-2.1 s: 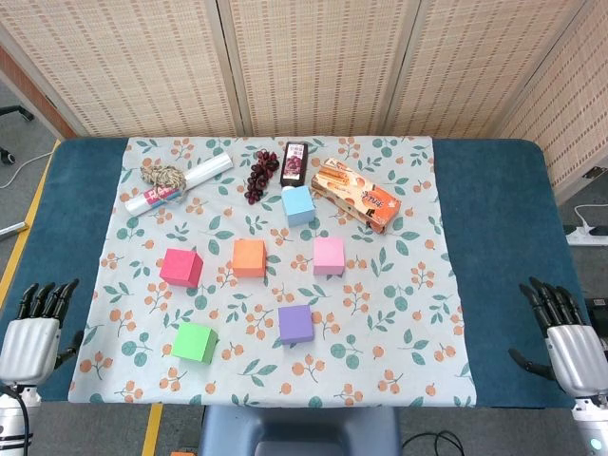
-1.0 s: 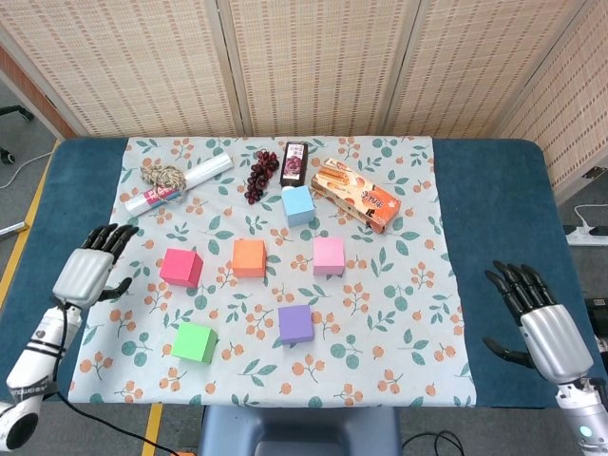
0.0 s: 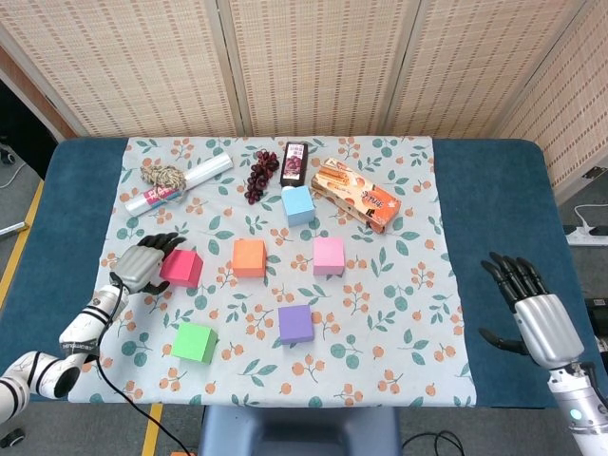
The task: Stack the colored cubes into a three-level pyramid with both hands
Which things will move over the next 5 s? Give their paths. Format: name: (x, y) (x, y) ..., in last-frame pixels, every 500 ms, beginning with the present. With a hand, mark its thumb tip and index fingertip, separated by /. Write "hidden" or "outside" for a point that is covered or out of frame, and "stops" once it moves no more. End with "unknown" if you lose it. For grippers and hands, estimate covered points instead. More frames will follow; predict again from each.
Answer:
red cube: (181, 268) (184, 262) (207, 251) (215, 255) (218, 256) stops
left robot hand: (168, 282)/(185, 238) (175, 274)/(186, 241) (198, 263)/(209, 230) (206, 268)/(217, 234) (210, 270)/(219, 236) stops
right robot hand: (479, 330)/(482, 261) (484, 330)/(488, 262) (486, 330)/(491, 262) (490, 328)/(496, 260) (492, 329)/(499, 260) (494, 329)/(501, 261) (495, 328)/(503, 260) stops

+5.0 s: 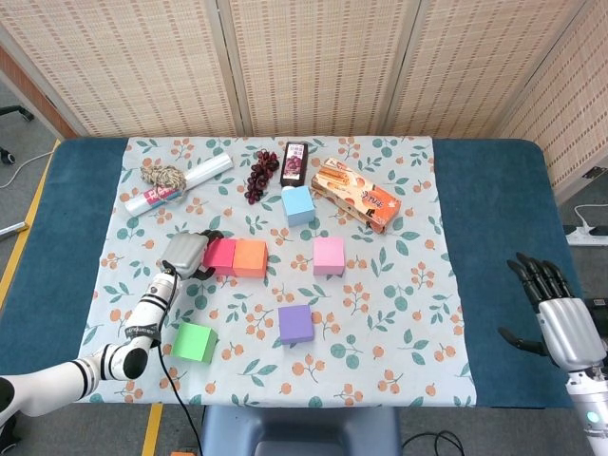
pink cube: (329, 256) (329, 256) (329, 256) (329, 256) (329, 256) (329, 256) (321, 257) (302, 259) (288, 260) (282, 259) (280, 259)
left robot hand: (215, 269)/(224, 236) (215, 271)/(225, 229) (199, 274)/(209, 228) (153, 277)/(156, 227) (147, 295)/(153, 250) (150, 302)/(157, 259) stops
right robot hand: (499, 329)/(507, 261) (498, 329)/(506, 261) (480, 324)/(483, 257) (416, 306)/(400, 242) (360, 283)/(338, 228) (339, 273)/(320, 227) (330, 274)/(315, 235) (311, 276)/(297, 237) (298, 276)/(283, 238) (292, 275)/(278, 238) (289, 276)/(276, 238)

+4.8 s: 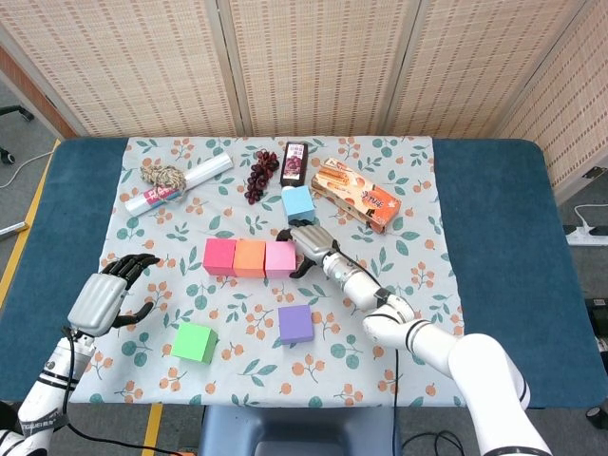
right robot hand: (290, 276)/(276, 238) (289, 276)/(275, 238) (288, 276)/(275, 238) (286, 276)/(274, 237) (289, 276)/(272, 230) (300, 282)/(278, 230) (315, 296)/(293, 244) (309, 298)/(288, 245) (312, 300)/(291, 247) (315, 303)/(293, 252) (311, 305)/(289, 253)

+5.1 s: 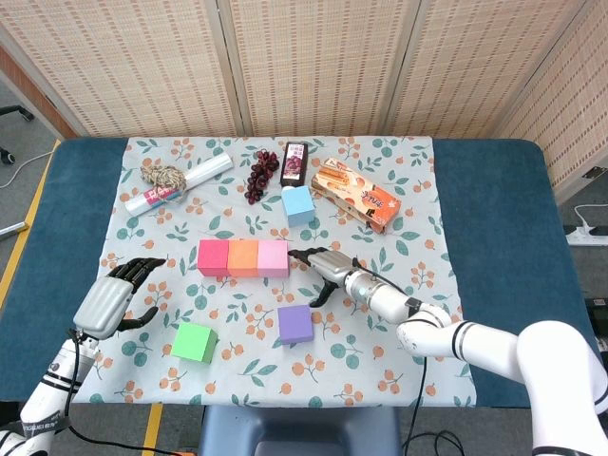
light blue cube: (298, 206) (298, 206) (298, 206) (301, 210) (313, 224) (313, 231) (313, 233) (322, 233) (371, 256) (377, 258) (377, 258)
left robot hand: (157, 307)/(166, 260) (152, 305)/(159, 256) (147, 305)/(152, 258) (144, 306)/(148, 259) (145, 308)/(149, 260) (142, 310)/(146, 262) (140, 307)/(143, 258) (134, 306)/(142, 261) (136, 319)/(148, 276) (149, 346)/(171, 297) (172, 357)/(197, 311)
right robot hand: (310, 305)/(288, 253) (327, 276)/(304, 221) (311, 246)/(289, 201) (307, 247)/(287, 205) (332, 260)/(309, 216) (335, 248)/(311, 204) (321, 249)/(295, 210) (331, 247)/(311, 213) (378, 271)/(354, 231) (402, 268)/(379, 213) (420, 279)/(401, 220)

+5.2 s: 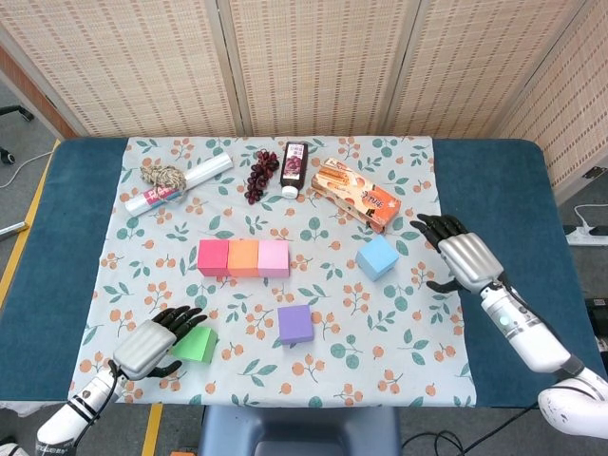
green cube: (195, 343) (192, 333) (173, 265) (204, 241) (218, 246) stops
left robot hand: (181, 362)/(207, 316) (185, 348)/(202, 313) (170, 284)/(177, 244) (203, 256)/(213, 219) (216, 259)/(226, 224) (219, 260)/(231, 226) (220, 261)/(232, 227) (220, 261)/(232, 227) (220, 259)/(232, 226) (220, 260)/(234, 224) (220, 261)/(234, 217)
right robot hand: (427, 283)/(410, 222) (427, 285)/(411, 224) (442, 287)/(430, 223) (453, 294)/(444, 229) (455, 295)/(447, 231) (457, 295)/(450, 230) stops

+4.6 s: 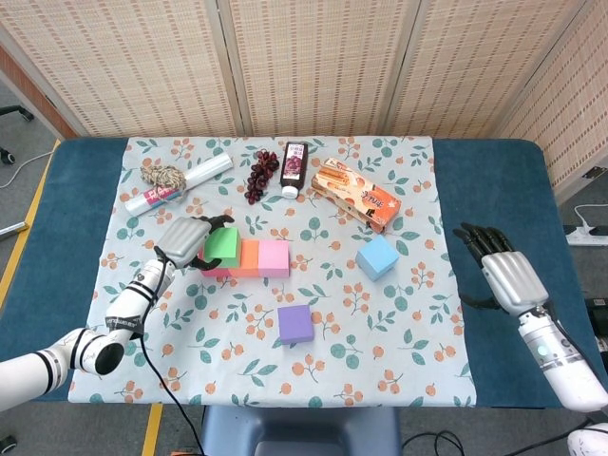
purple cube: (295, 324) (295, 324) (295, 324) (295, 324) (295, 324) (295, 324) (295, 324) (295, 324) (295, 305) (282, 266) (271, 249)
left robot hand: (220, 260)/(235, 220) (219, 261)/(234, 217) (219, 262)/(232, 213) (216, 259)/(229, 208) (200, 258)/(209, 205) (164, 278)/(169, 223) (158, 297)/(162, 242) (161, 302)/(165, 248) (160, 302)/(162, 248) (158, 301)/(159, 247) (156, 301)/(157, 246)
right robot hand: (460, 294)/(453, 230) (461, 294)/(454, 230) (463, 295)/(457, 230) (464, 295)/(459, 230) (459, 297)/(452, 232) (404, 328)/(380, 266) (340, 344)/(310, 288) (315, 349)/(286, 298) (307, 324)/(289, 284) (295, 284)/(276, 245) (282, 264)/(264, 227)

